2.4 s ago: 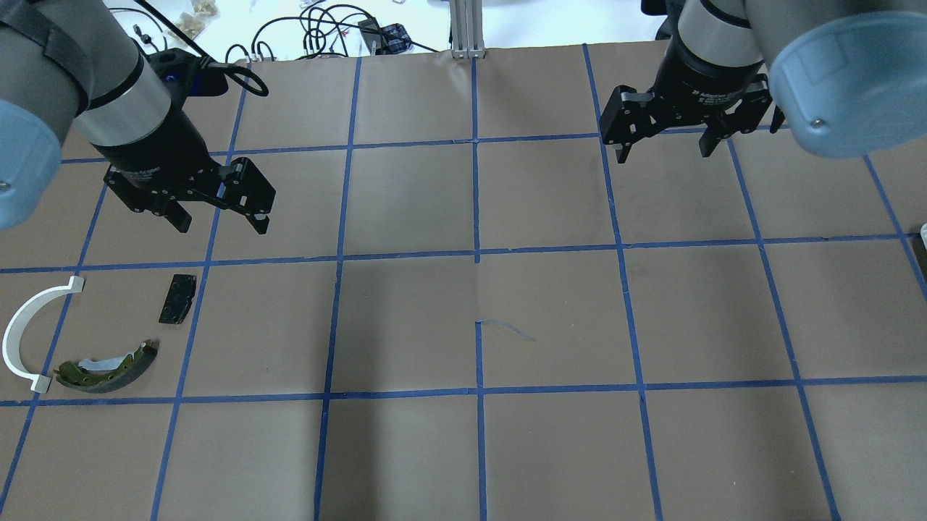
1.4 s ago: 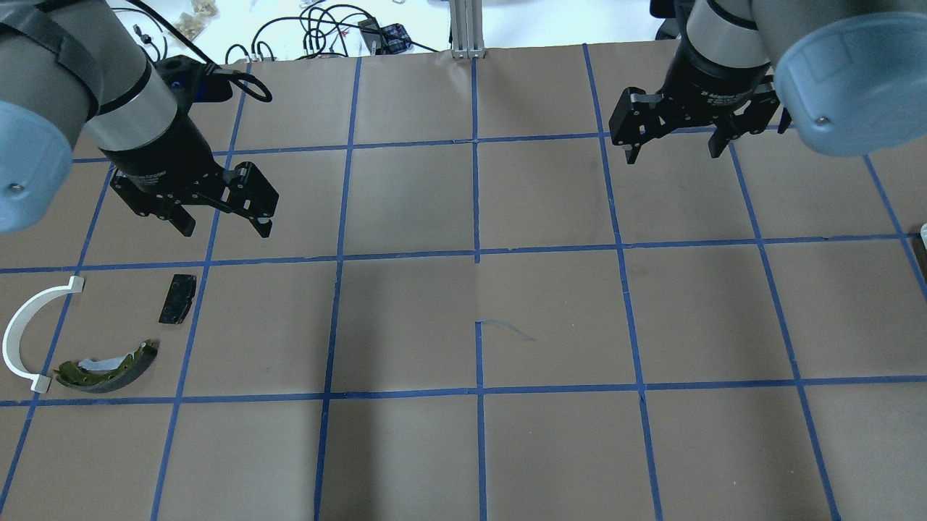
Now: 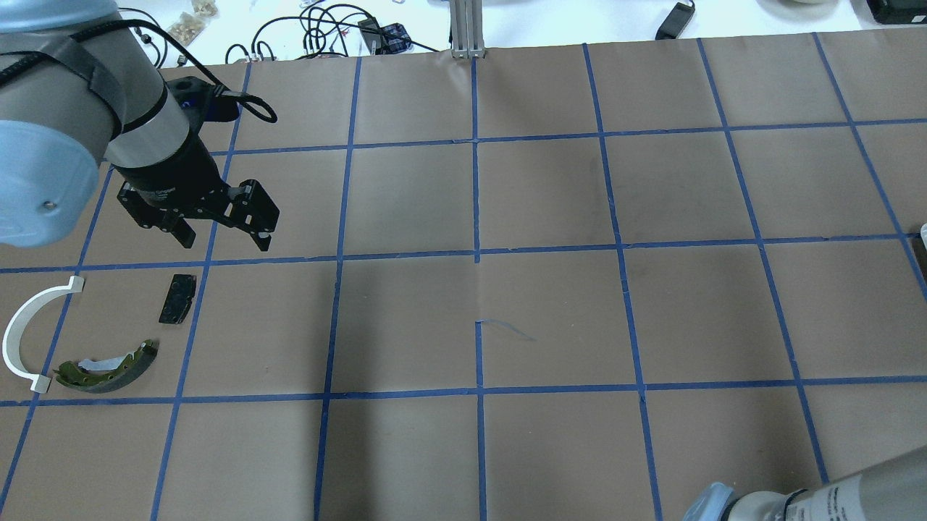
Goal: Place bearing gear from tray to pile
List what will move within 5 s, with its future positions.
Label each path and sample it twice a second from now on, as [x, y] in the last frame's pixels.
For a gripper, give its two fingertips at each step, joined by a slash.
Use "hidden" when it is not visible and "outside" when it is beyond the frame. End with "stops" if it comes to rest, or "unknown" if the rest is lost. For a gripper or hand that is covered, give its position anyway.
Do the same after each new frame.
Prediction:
robot's right gripper: outside outside outside outside outside outside outside outside outside [924, 191]/outside [732, 184]/[747, 178]

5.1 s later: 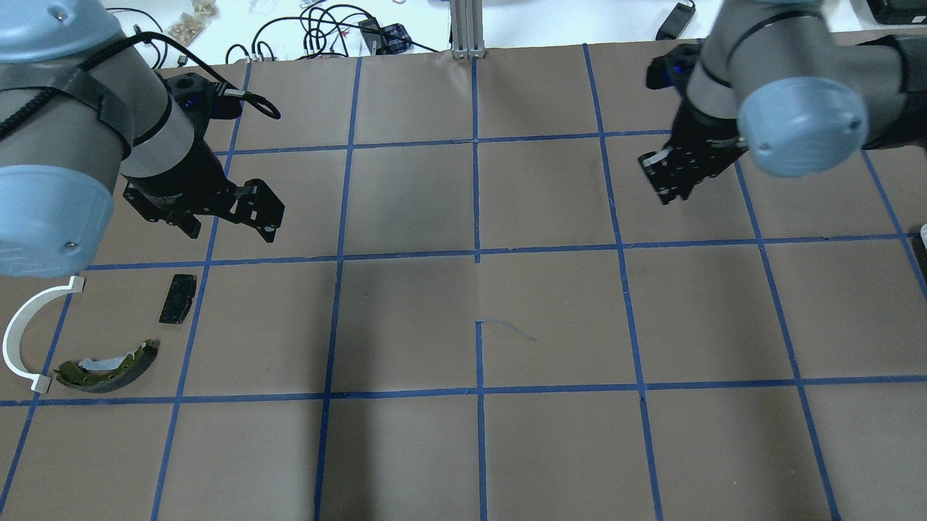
small black bearing gear: [674, 198] [503, 260] [445, 296] [446, 305] [446, 305] [446, 305] [446, 305] [446, 305] [446, 305] [446, 305] [416, 275]
robot's left gripper: [202, 234]/[270, 237] [204, 227]/[273, 229] [207, 237]/[275, 239] [223, 248]/[288, 249] [308, 257]/[367, 263] [378, 271]/[433, 274] [417, 289]/[467, 293] [427, 300]/[466, 304] [431, 304]/[459, 307] [438, 306]/[452, 308] [421, 283]/[434, 284]
robot's right gripper: [684, 193]/[699, 189] [509, 260]/[524, 258] [459, 295]/[479, 294] [522, 245]/[580, 235] [747, 192]/[814, 178] outside outside outside outside outside outside

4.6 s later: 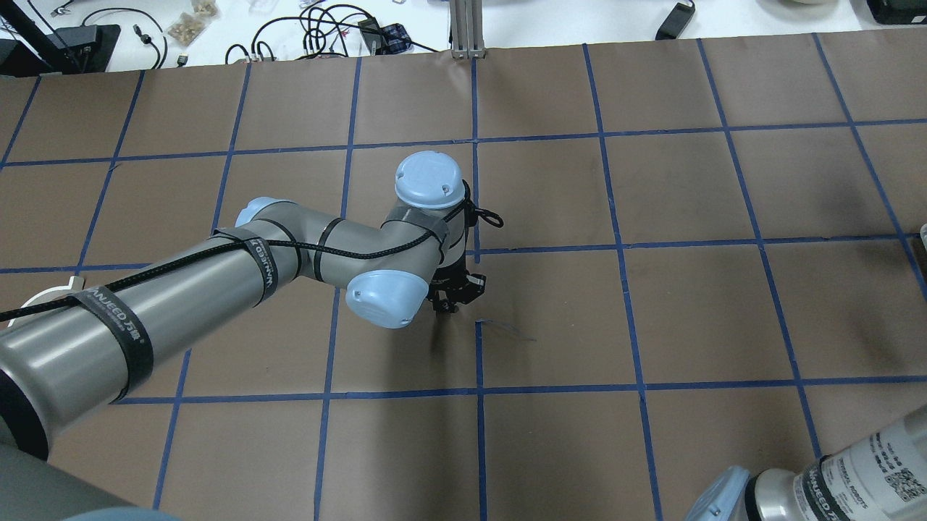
small black bearing gear: [446, 305] [412, 270] [301, 235] [185, 249] [121, 279] [128, 293] [135, 299] stops
small black bearing gear: hidden hidden hidden [871, 177] [759, 168] [593, 214] [469, 282] [433, 304] stops
robot's left gripper: [439, 306]/[451, 307] [413, 276]/[426, 277] [305, 232]/[318, 233] [175, 248]/[188, 249] [118, 280]/[130, 282] [128, 295]/[140, 296] [131, 300]/[144, 301] [112, 286]/[151, 291] [141, 247]/[192, 250] [255, 225]/[308, 224] [365, 254]/[418, 252]
robot's right gripper: outside outside outside outside [770, 158]/[786, 154] [591, 214]/[606, 211] [480, 285]/[494, 283] [450, 308]/[464, 306] [467, 269]/[512, 259] [578, 189]/[643, 178] [606, 125]/[685, 111]

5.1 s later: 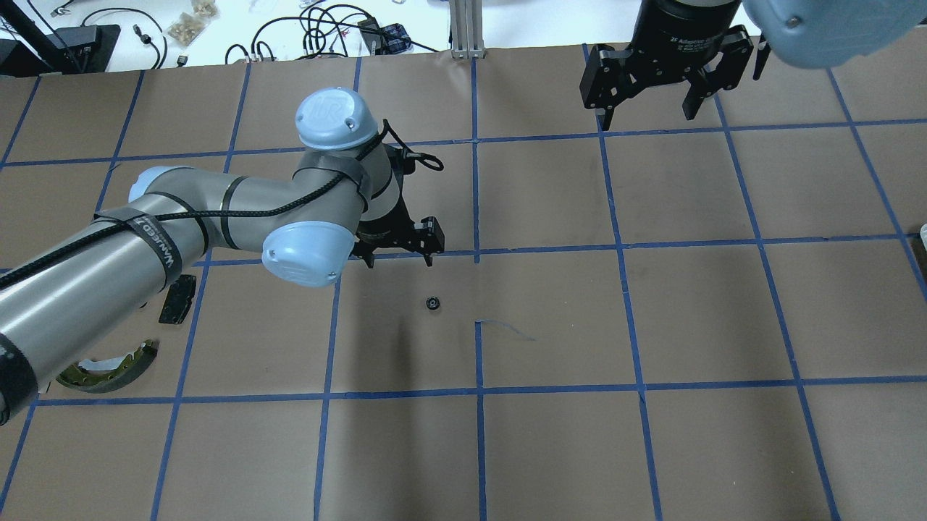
small black bearing gear: [433, 304] [433, 304] [433, 304] [433, 303] [432, 303] [392, 276] [323, 231] [192, 243] [121, 270] [108, 283] [113, 291]
robot's left gripper: [375, 263]/[428, 261] [398, 289]/[448, 289] [409, 299]/[447, 299] [415, 304]/[444, 304] [422, 305]/[441, 305] [412, 284]/[425, 284] [324, 232]/[337, 232] [188, 241]/[201, 242] [113, 272]/[124, 274] [107, 286]/[118, 288] [113, 293]/[123, 294]
robot's right gripper: [607, 126]/[686, 113] [615, 131]/[696, 117] [619, 138]/[698, 122] [618, 142]/[697, 127] stops

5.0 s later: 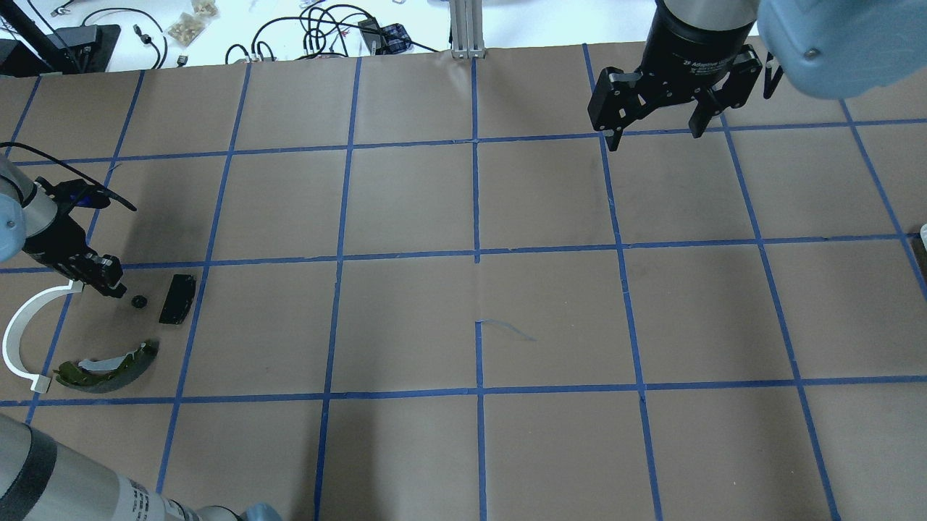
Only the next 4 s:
robot's left gripper: [112, 292]/[123, 294] [116, 297]/[127, 299] [116, 298]/[128, 300] [103, 297]/[128, 300] [94, 266]/[135, 270] [123, 205]/[176, 201] [188, 163]/[250, 166] [216, 174]/[283, 183] [215, 200]/[282, 210]

